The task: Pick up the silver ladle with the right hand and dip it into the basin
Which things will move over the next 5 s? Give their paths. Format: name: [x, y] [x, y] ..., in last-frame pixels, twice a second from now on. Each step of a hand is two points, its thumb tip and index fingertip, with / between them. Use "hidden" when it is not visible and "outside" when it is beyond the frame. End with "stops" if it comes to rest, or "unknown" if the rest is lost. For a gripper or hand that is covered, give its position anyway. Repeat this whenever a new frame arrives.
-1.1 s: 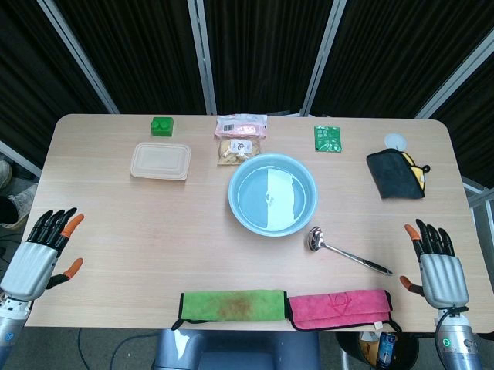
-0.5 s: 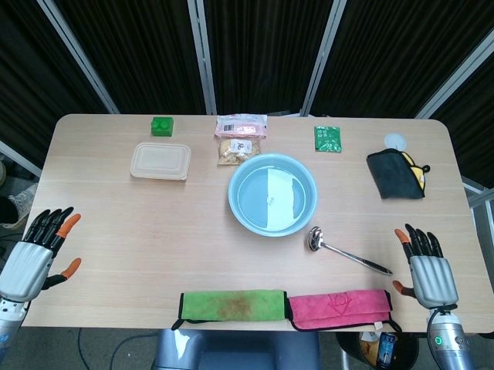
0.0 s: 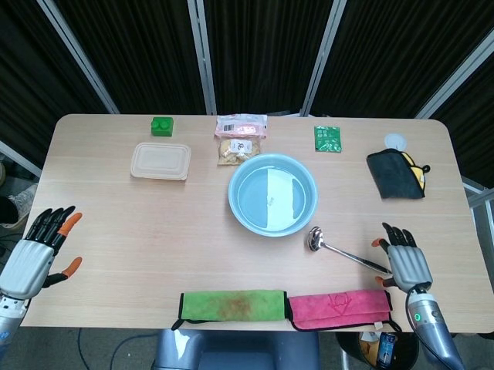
silver ladle: [347, 253] [347, 253] [347, 253] [347, 253] [347, 253] [347, 253] [351, 257] [363, 257] [383, 257] [400, 246] [391, 220]
left robot hand: [80, 258]/[81, 214] [80, 256]/[80, 211] [80, 256]/[80, 212] [77, 255]/[77, 211] [79, 254]/[79, 211] [77, 254]/[77, 210] [76, 255]/[76, 212] [78, 258]/[79, 215] [83, 263]/[86, 220] [85, 264]/[90, 223] [82, 261]/[85, 218]
right robot hand: [377, 278]/[373, 245] [367, 267]/[366, 247] [360, 269]/[360, 253] [354, 266]/[353, 254] [354, 264]/[352, 254] [354, 260]/[351, 254] [357, 259]/[354, 254] [369, 258]/[367, 253] [390, 260]/[388, 254] [406, 248]/[404, 242] [398, 223]/[397, 216]

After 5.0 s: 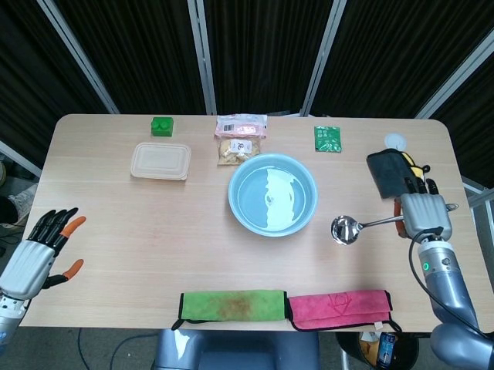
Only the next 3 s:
silver ladle: [391, 220] [350, 212] [321, 203] [306, 195] [295, 197] [290, 200] [290, 200]
left robot hand: [82, 261]/[85, 218] [73, 256]/[73, 213] [63, 251]/[59, 207] [55, 245]/[48, 201] stops
right robot hand: [398, 223]/[397, 216] [358, 212]/[357, 206] [331, 202]/[329, 196] [314, 194]/[313, 188] [304, 195]/[303, 189] [299, 200]/[297, 193] [299, 200]/[297, 193]

